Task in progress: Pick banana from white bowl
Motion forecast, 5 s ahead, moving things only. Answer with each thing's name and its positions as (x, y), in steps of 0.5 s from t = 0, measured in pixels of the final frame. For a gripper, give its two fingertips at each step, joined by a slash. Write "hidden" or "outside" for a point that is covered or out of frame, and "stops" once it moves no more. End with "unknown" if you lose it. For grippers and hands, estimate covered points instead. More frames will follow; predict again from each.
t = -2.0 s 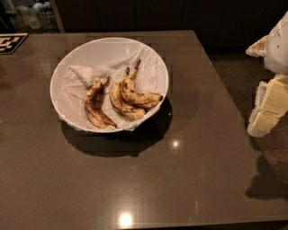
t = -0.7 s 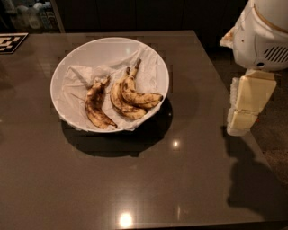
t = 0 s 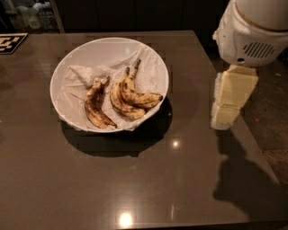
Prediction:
robot gripper: (220, 127)/(220, 110) (169, 102)/(172, 88) (154, 97)/(158, 84) (132, 98)/(137, 84) (118, 102)/(124, 88) (116, 99)/(122, 85) (113, 97)/(121, 84) (119, 98)/(127, 85) (121, 99)/(129, 86) (123, 103)/(132, 89) (126, 103)/(135, 89)

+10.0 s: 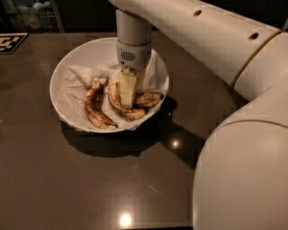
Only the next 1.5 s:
spotted banana with long stem: (136, 92) (134, 84) (135, 75) (139, 77)
robot gripper: (127, 107)/(134, 96) (129, 98)/(134, 88) (132, 89)/(136, 79) (141, 92)/(144, 81)

